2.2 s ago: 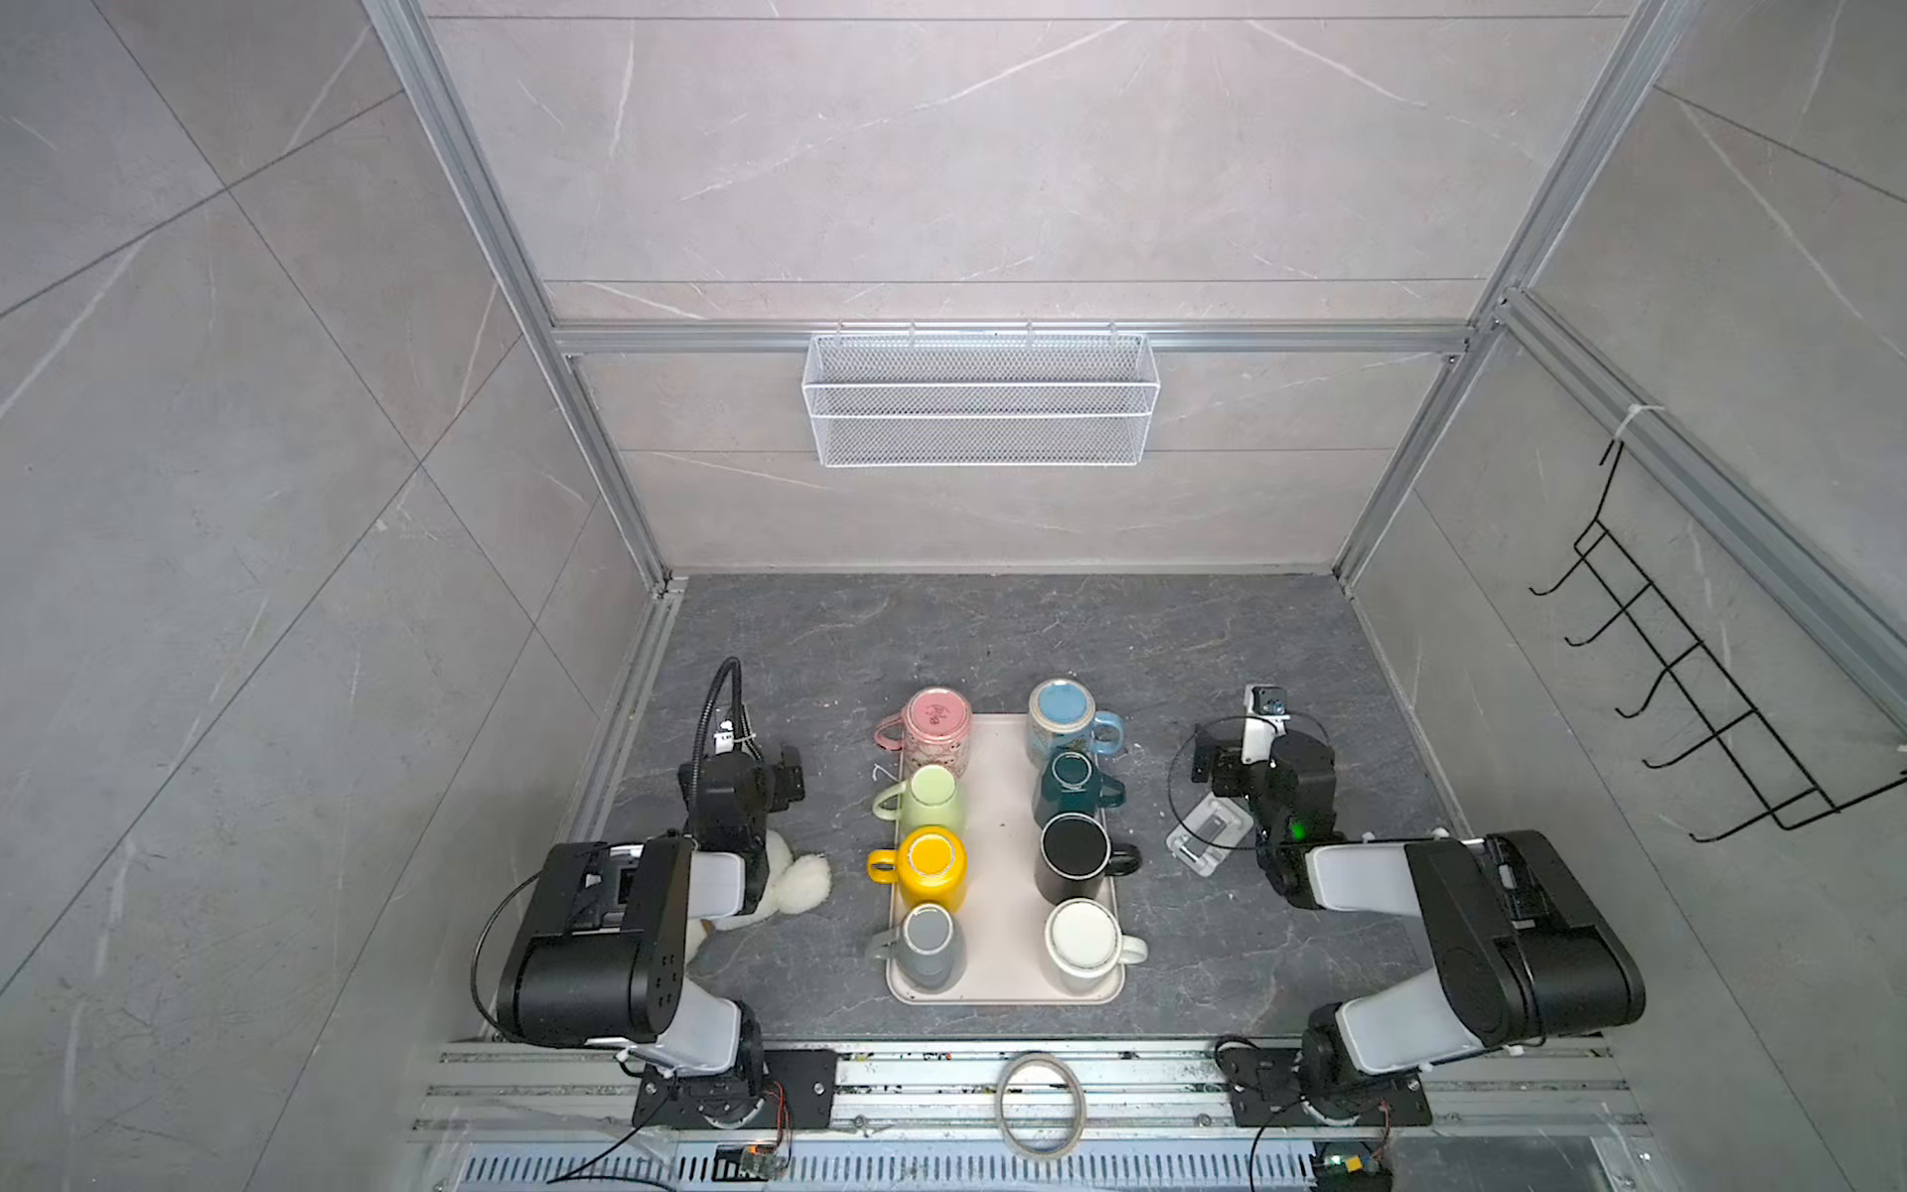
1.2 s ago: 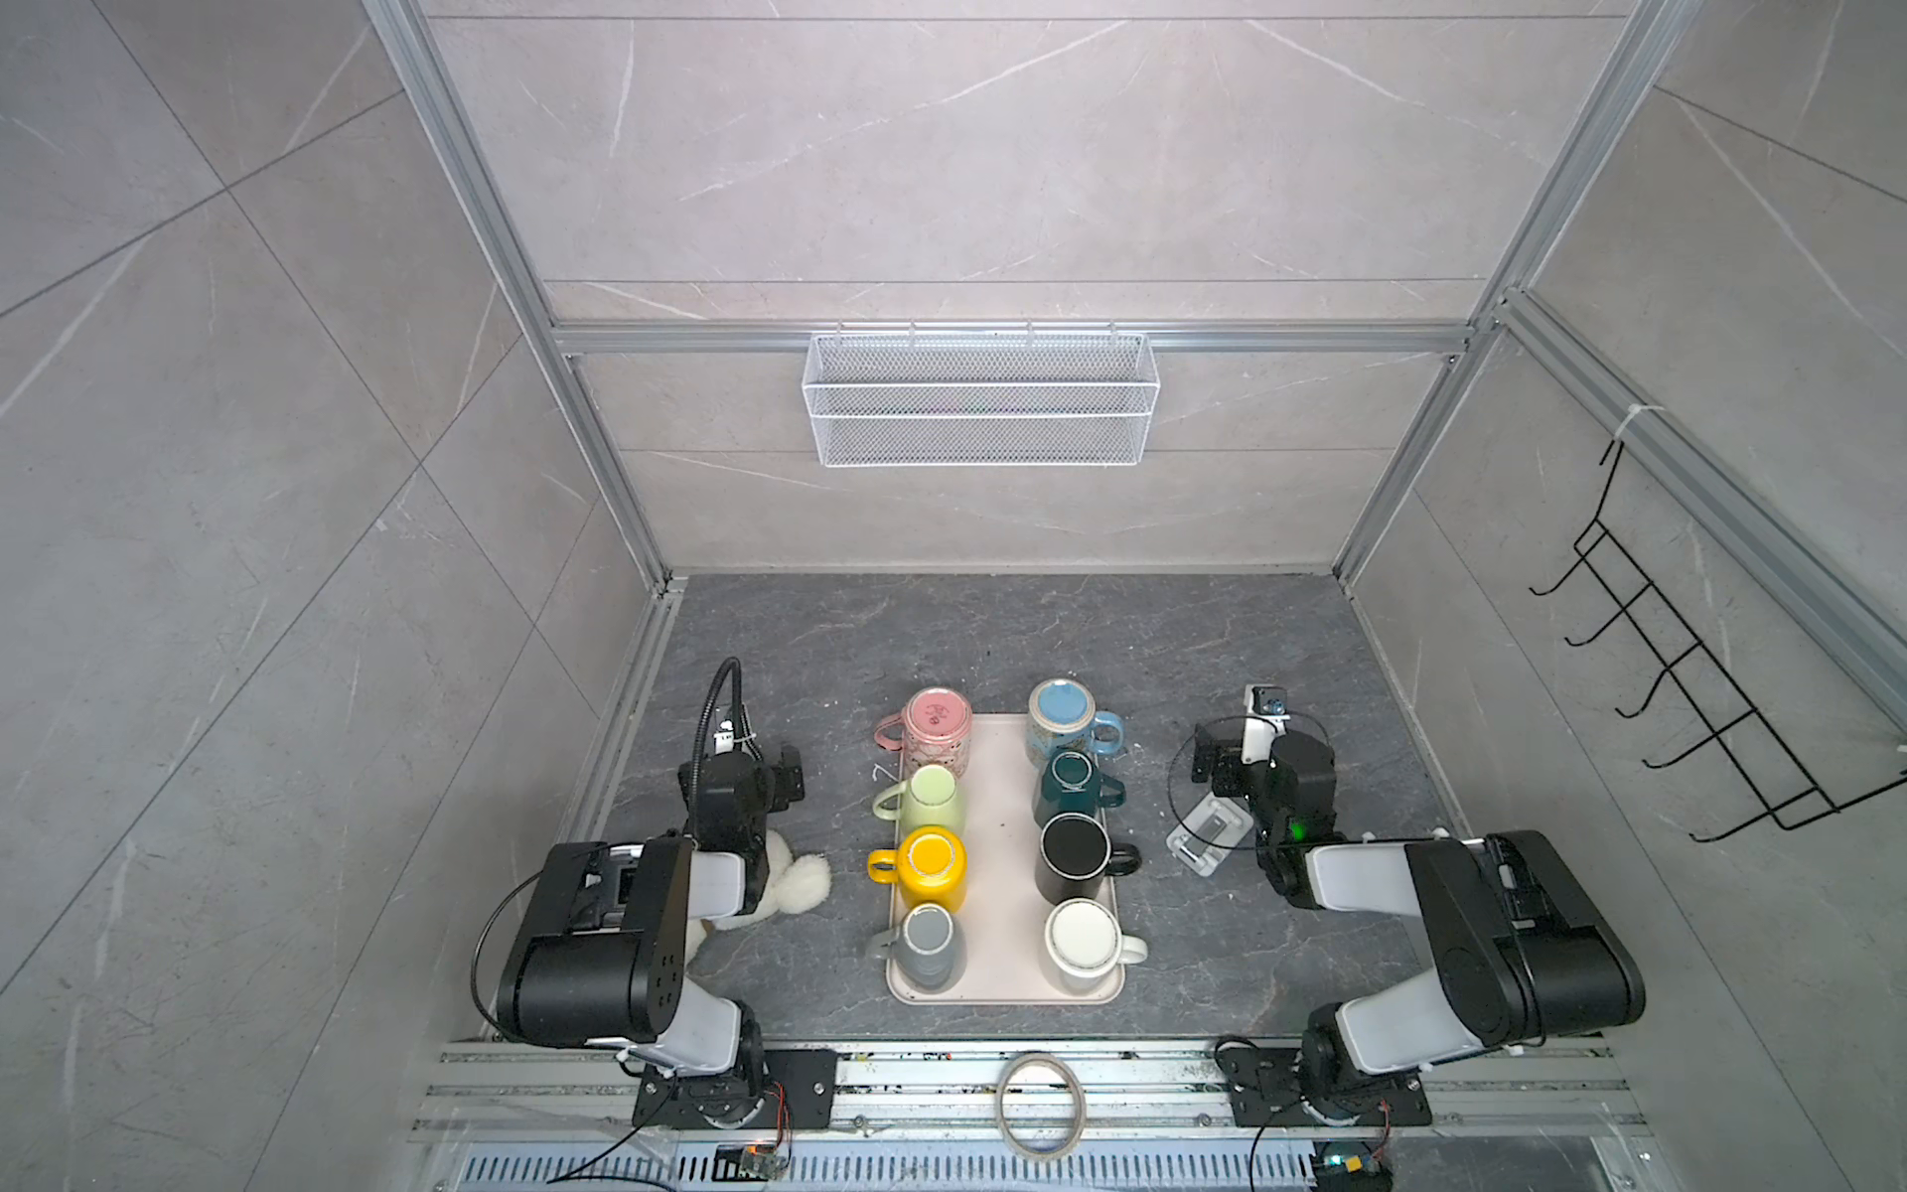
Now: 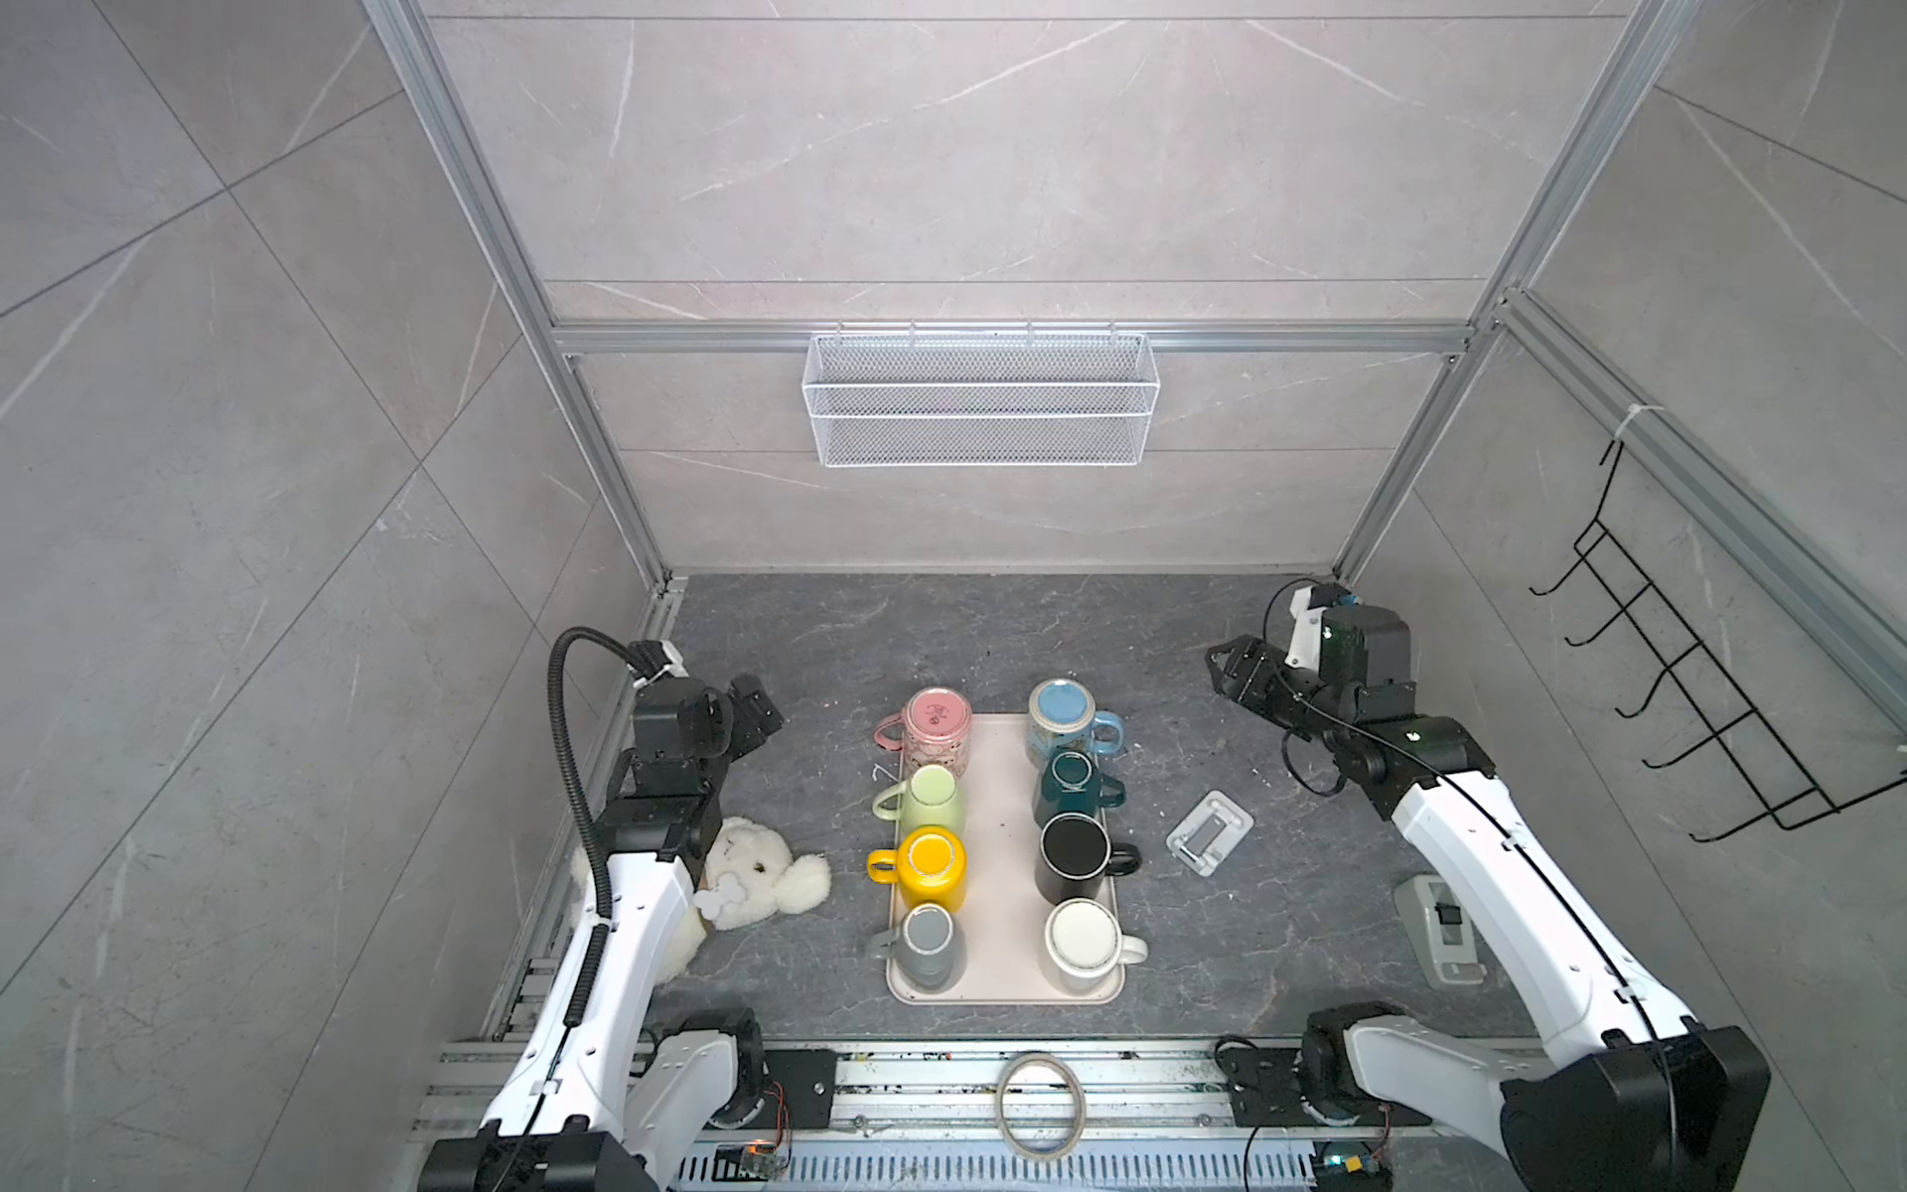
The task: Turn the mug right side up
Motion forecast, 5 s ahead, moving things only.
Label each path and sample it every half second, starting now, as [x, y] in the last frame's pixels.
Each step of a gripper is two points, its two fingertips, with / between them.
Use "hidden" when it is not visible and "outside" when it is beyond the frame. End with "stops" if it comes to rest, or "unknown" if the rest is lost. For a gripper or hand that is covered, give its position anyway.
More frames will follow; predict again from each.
blue mug with yellow interior: [1064, 718] [1064, 718] [1064, 718] [1064, 718] [1064, 718] [1063, 719] [1057, 716] [1051, 703] [1051, 675] [1055, 654] [1048, 658]
left gripper: [781, 718]/[748, 676] [778, 715]/[742, 676] [779, 715]/[742, 676] [775, 709]/[739, 673] [775, 707]/[739, 672] [774, 706]/[738, 670] [772, 703]/[736, 668] [773, 703]/[737, 669] [778, 697]/[744, 662] [797, 668]/[773, 630] [836, 643]/[837, 604]
right gripper: [1210, 668]/[1231, 641] [1205, 738]/[1201, 702] [1157, 763]/[1160, 723] [1116, 755]/[1124, 717] [1110, 748]/[1114, 713] [1104, 737]/[1104, 708] [1094, 710]/[1094, 693] [1075, 681]/[1075, 663] [1047, 648]/[1047, 631] [1015, 645]/[1018, 629] [997, 685]/[1007, 673]

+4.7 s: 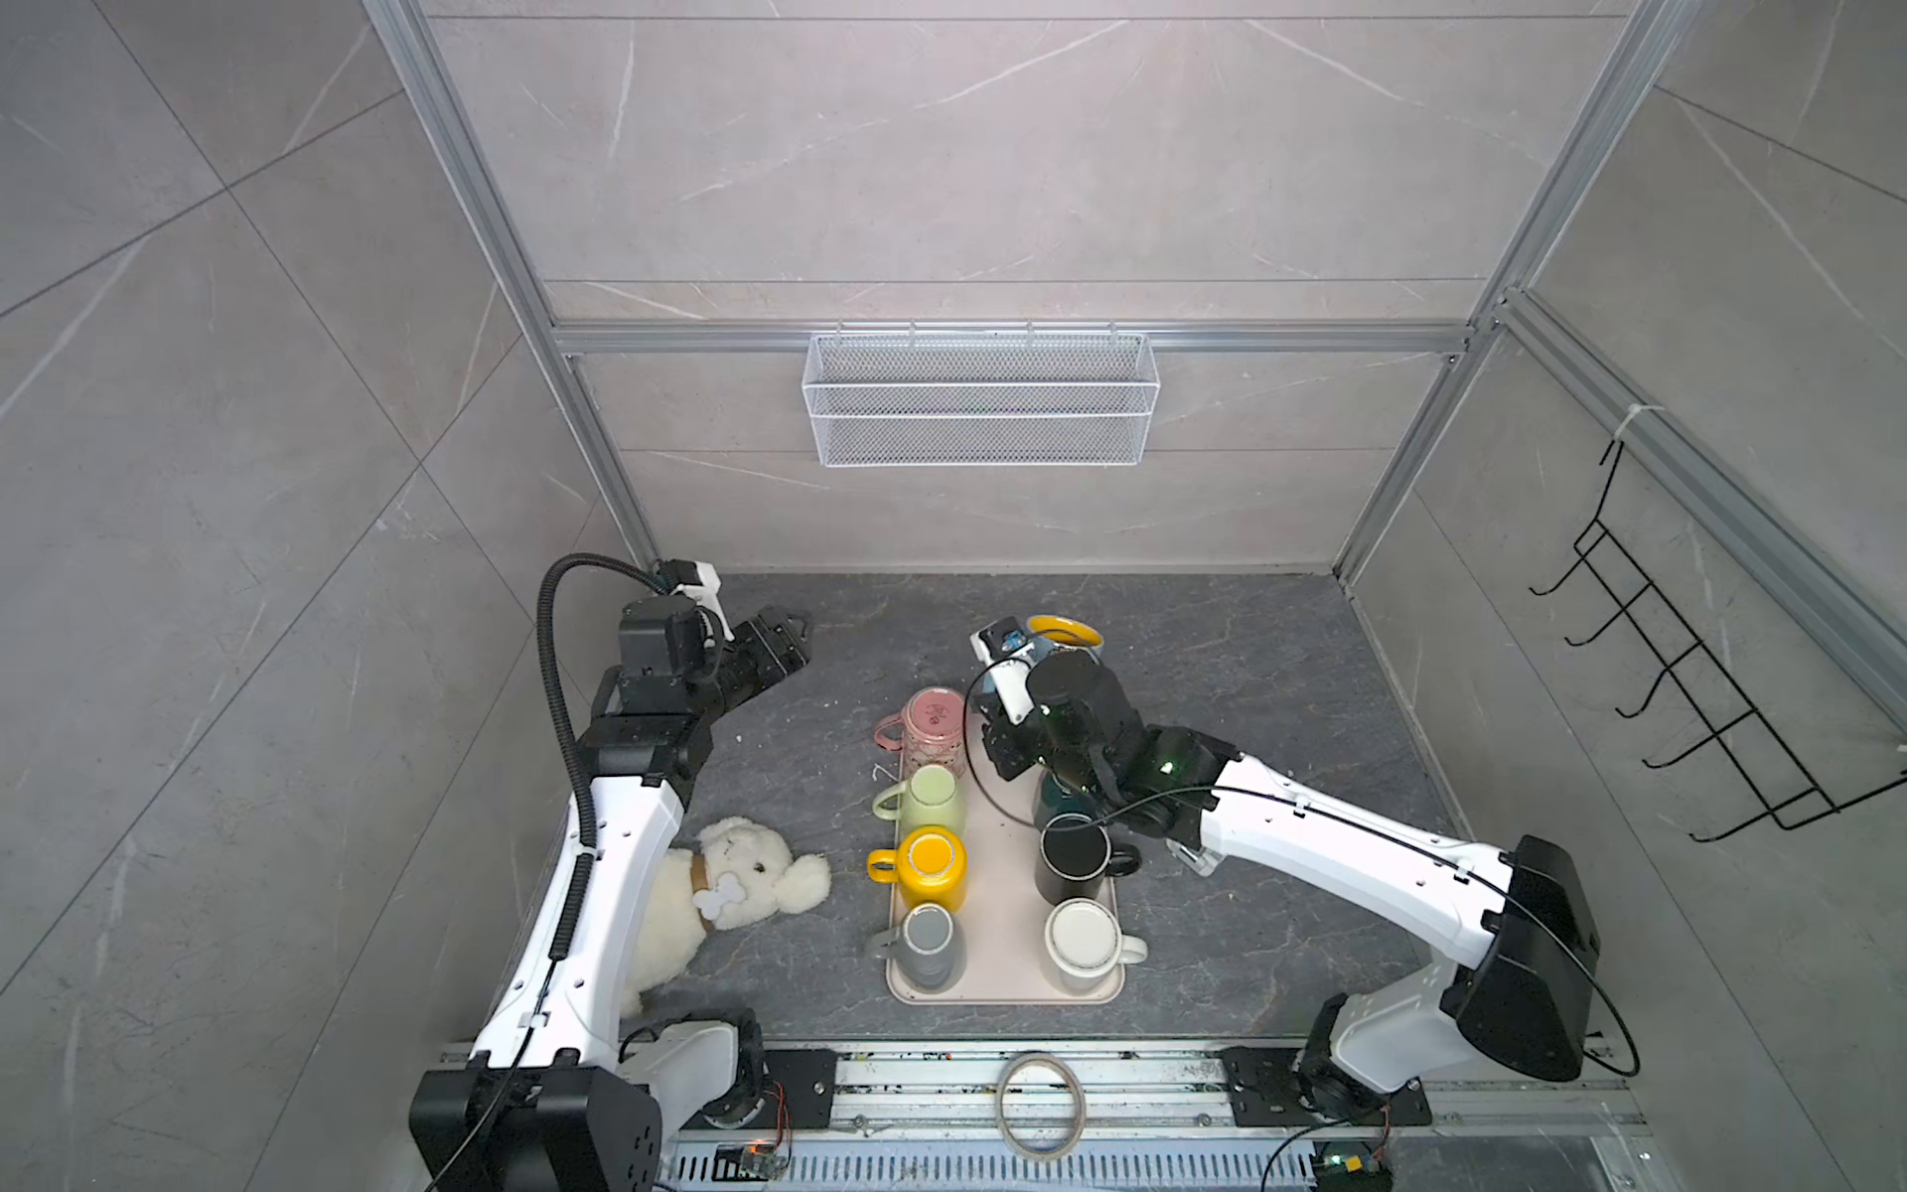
left gripper: [810, 647]/[796, 611] [852, 641]/[864, 599] [941, 700]/[938, 665] [965, 711]/[961, 676] [978, 707]/[970, 676] [983, 706]/[971, 679] [983, 704]/[971, 677] [977, 700]/[965, 673] [970, 697]/[958, 670] [961, 692]/[950, 664] [971, 713]/[964, 683]
right gripper: [1004, 662]/[1010, 647] [992, 700]/[1004, 691] [983, 702]/[995, 693] [983, 710]/[995, 702] [981, 714]/[995, 708] stops

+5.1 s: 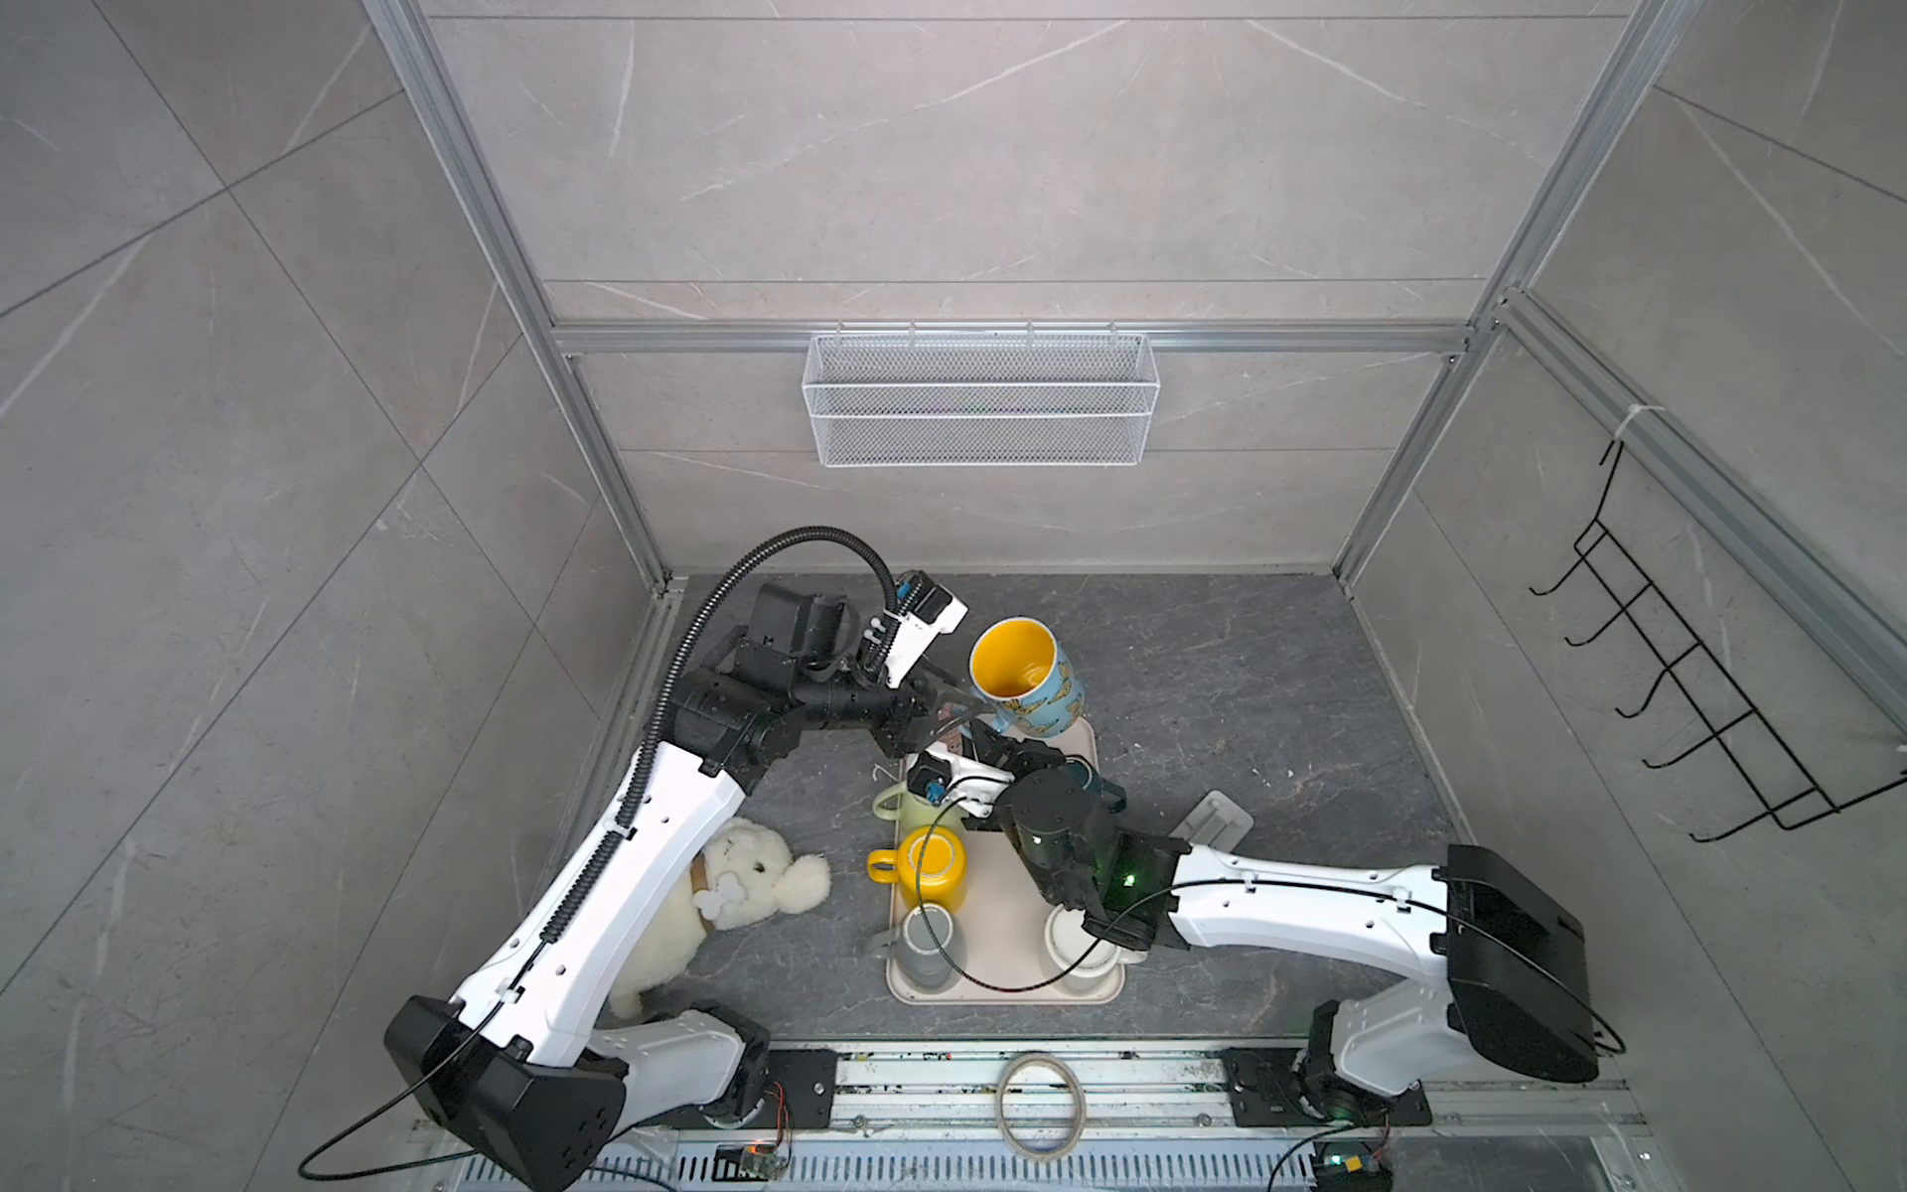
blue mug with yellow interior: [1025, 676] [1019, 682] [1018, 676] [1017, 670] [1016, 662] [1004, 647] [974, 662] [942, 632] [871, 614] [850, 620] [830, 642]
left gripper: [974, 718]/[968, 688] [986, 721]/[977, 700] [986, 716]/[979, 699] [986, 711]/[980, 698] [986, 706]/[980, 694] [983, 700]/[974, 688] [959, 706]/[953, 694] [930, 674]/[924, 662] [869, 651]/[858, 644] [850, 651]/[839, 645] [833, 669]/[821, 666]
right gripper: [971, 724]/[986, 718] [968, 733]/[986, 727] [970, 732]/[989, 726] [971, 731]/[991, 725] [968, 727]/[992, 721] [965, 715]/[998, 709] [980, 682]/[1022, 662] [1022, 677]/[1067, 657] [1057, 686]/[1104, 663] [1071, 693]/[1121, 676] [1063, 699]/[1116, 684]

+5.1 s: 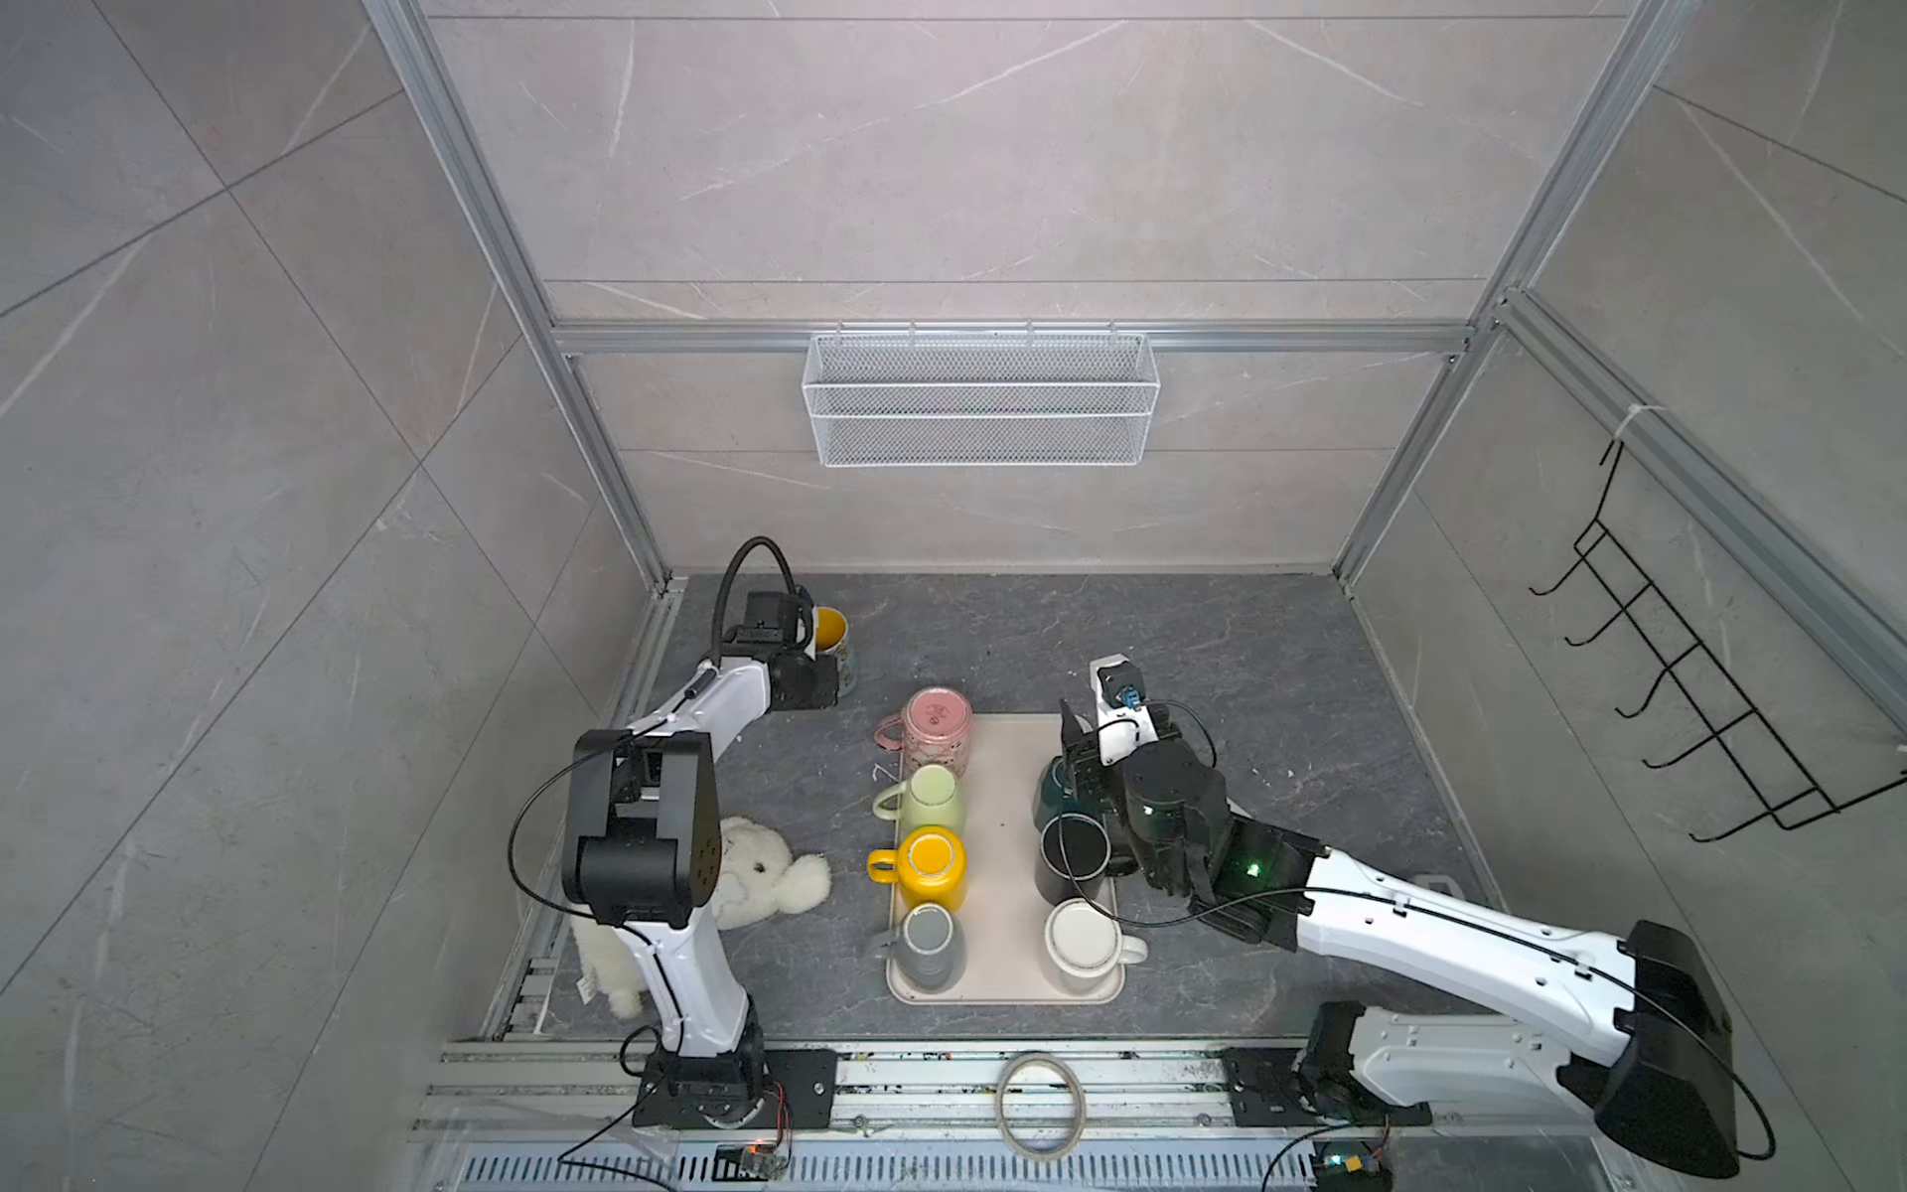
left gripper: [828, 673]/[816, 670] [830, 675]/[818, 672] [840, 675]/[818, 670] [846, 666]/[816, 655] [841, 719]/[820, 691] [853, 763]/[834, 721] [877, 769]/[853, 720] [894, 754]/[870, 712] [897, 748]/[881, 715] [899, 743]/[888, 720] [902, 739]/[896, 724]

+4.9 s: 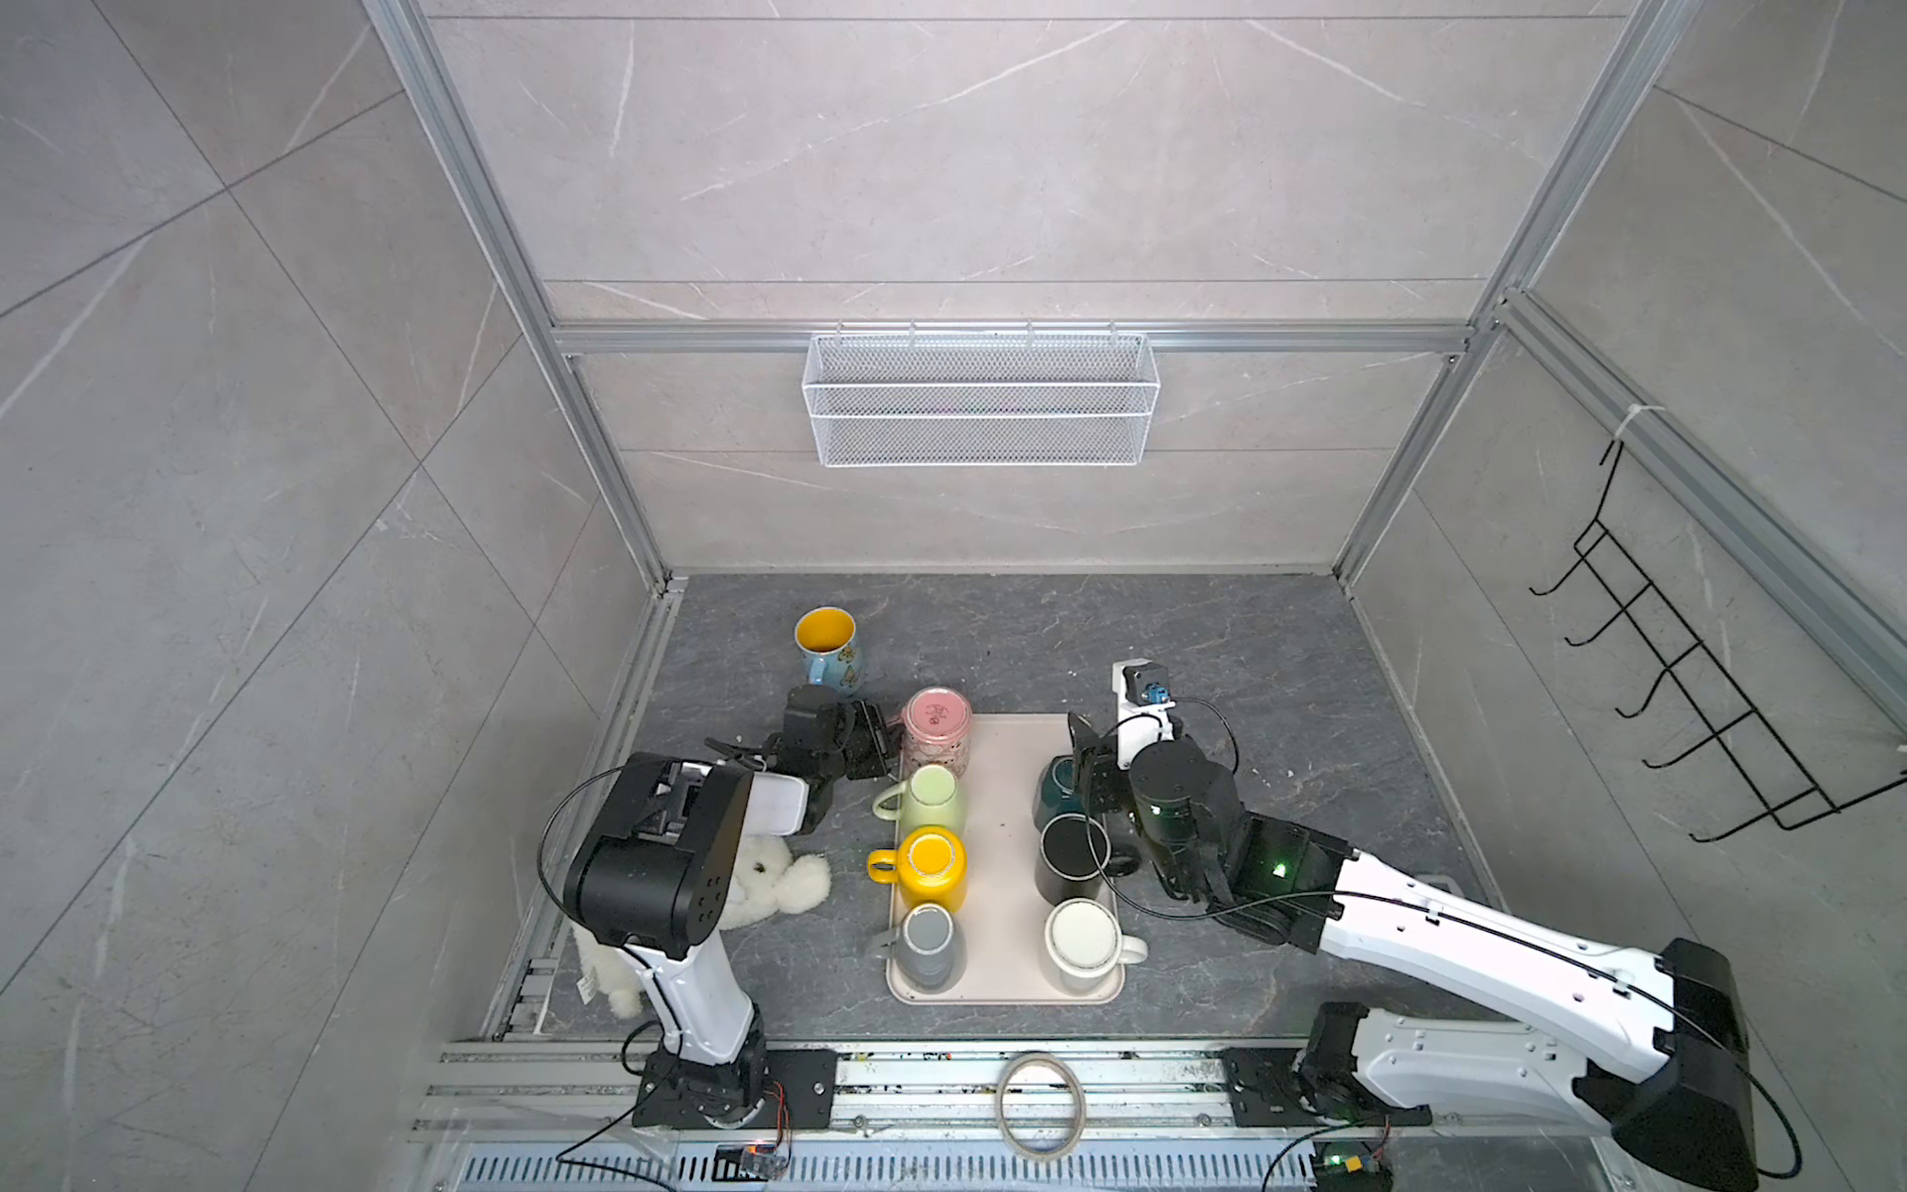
pink patterned mug: [933, 730] [933, 726] [935, 721] [936, 715] [939, 685] [922, 682] [911, 679] [927, 665] stops
left gripper: [900, 739]/[894, 724] [904, 727]/[898, 712] [907, 711]/[901, 696] [909, 694]/[903, 679] [945, 651]/[936, 637] [968, 697]/[959, 682] [960, 704]/[950, 693] [978, 696]/[963, 688] stops
right gripper: [1067, 712]/[1123, 700] [1069, 712]/[1125, 700] [1072, 712]/[1127, 700] [1076, 712]/[1129, 700] [1058, 703]/[1107, 691] [1042, 664]/[1085, 662] [1022, 646]/[1066, 630] [996, 656]/[1033, 634] [981, 691]/[1009, 675] stops

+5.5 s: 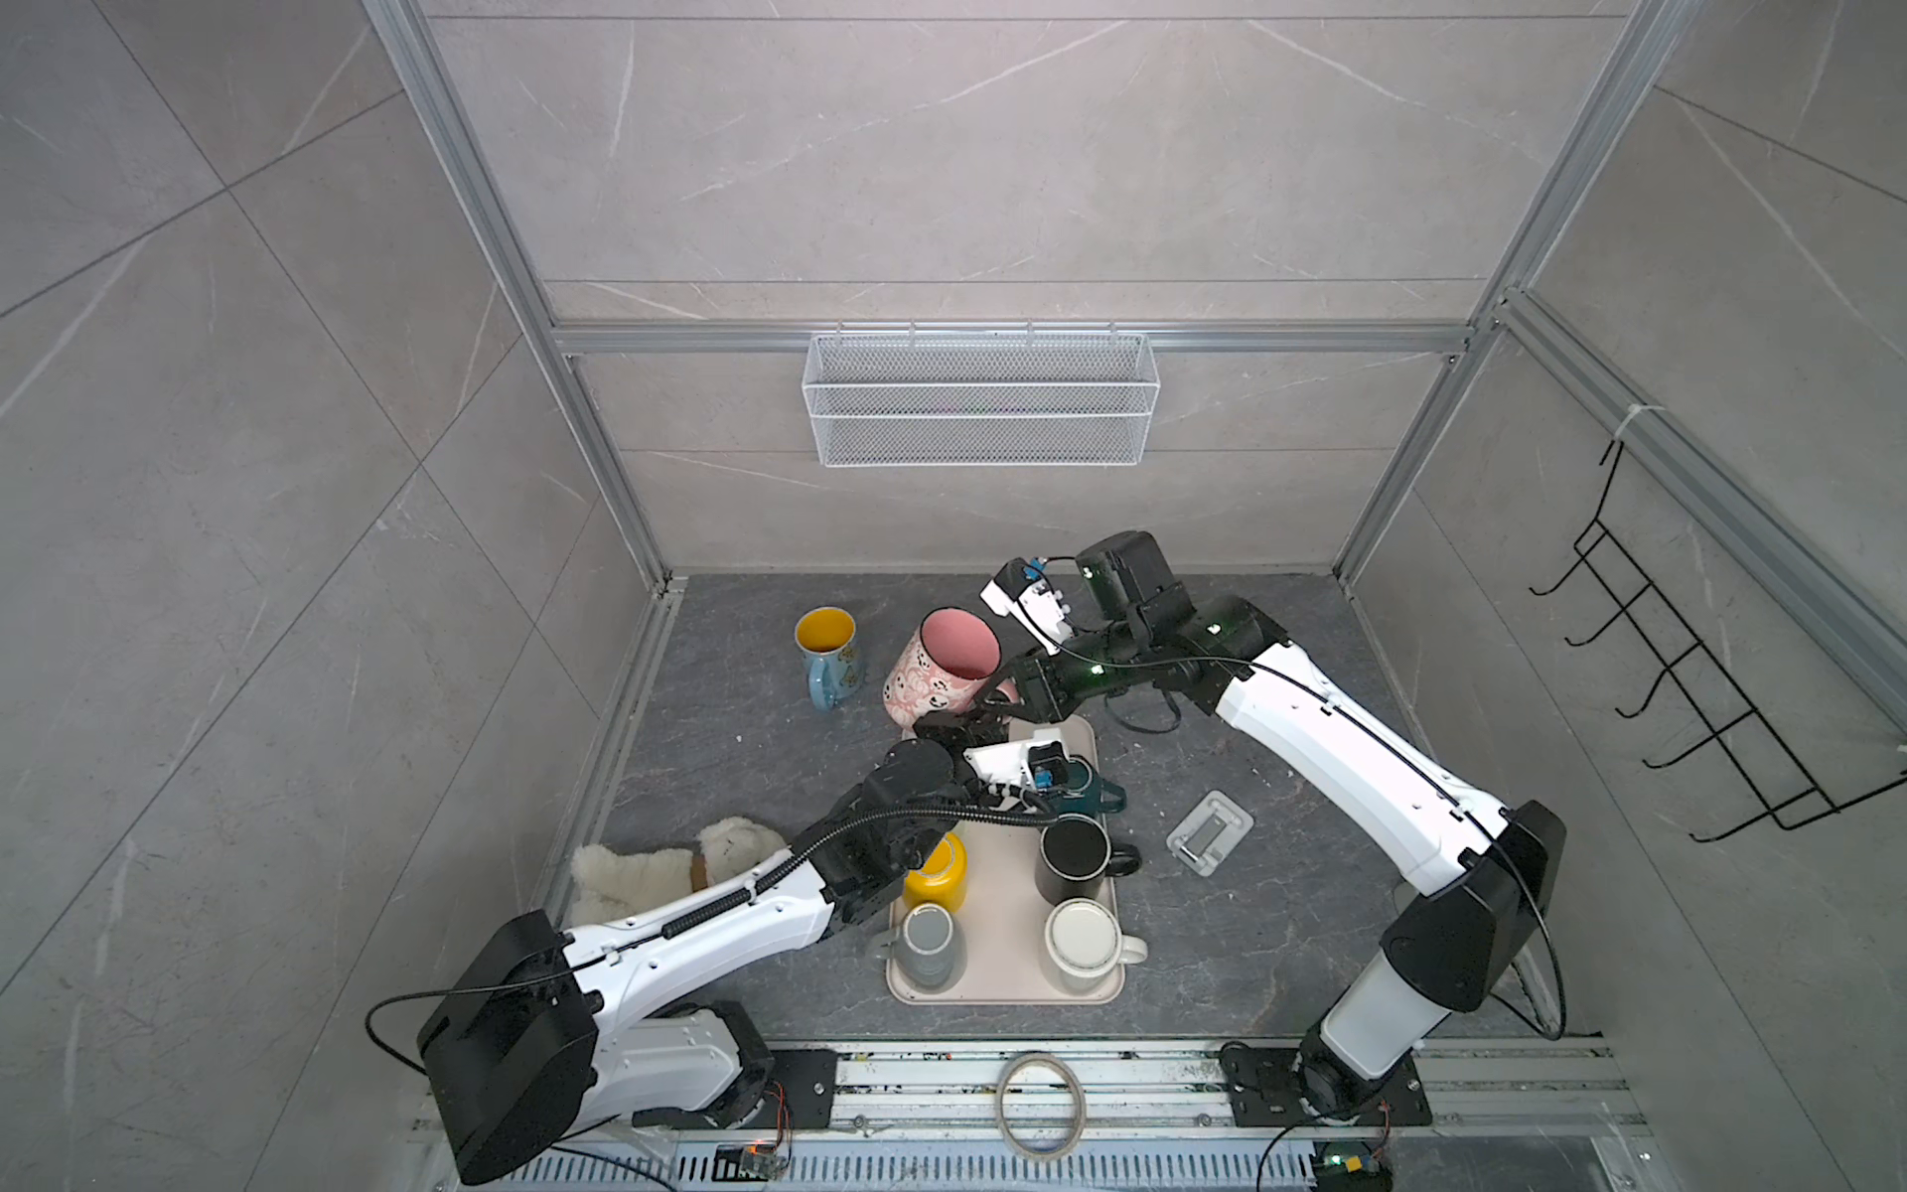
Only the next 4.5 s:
pink patterned mug: [945, 668] [954, 658] [962, 650] [965, 641] [924, 635] [906, 647] stops
left gripper: [992, 706]/[971, 697] [997, 700]/[949, 702] [995, 691]/[927, 709] [924, 665]/[867, 688] [882, 641]/[849, 647] [879, 635]/[846, 638] [874, 636]/[841, 638] [869, 637]/[836, 638] stops
right gripper: [986, 694]/[998, 682] [992, 685]/[1004, 673] [995, 676]/[1007, 665] [989, 662]/[1001, 650] [939, 647]/[950, 635] [912, 653]/[924, 641] [907, 655]/[919, 643] [902, 658]/[913, 646] stops

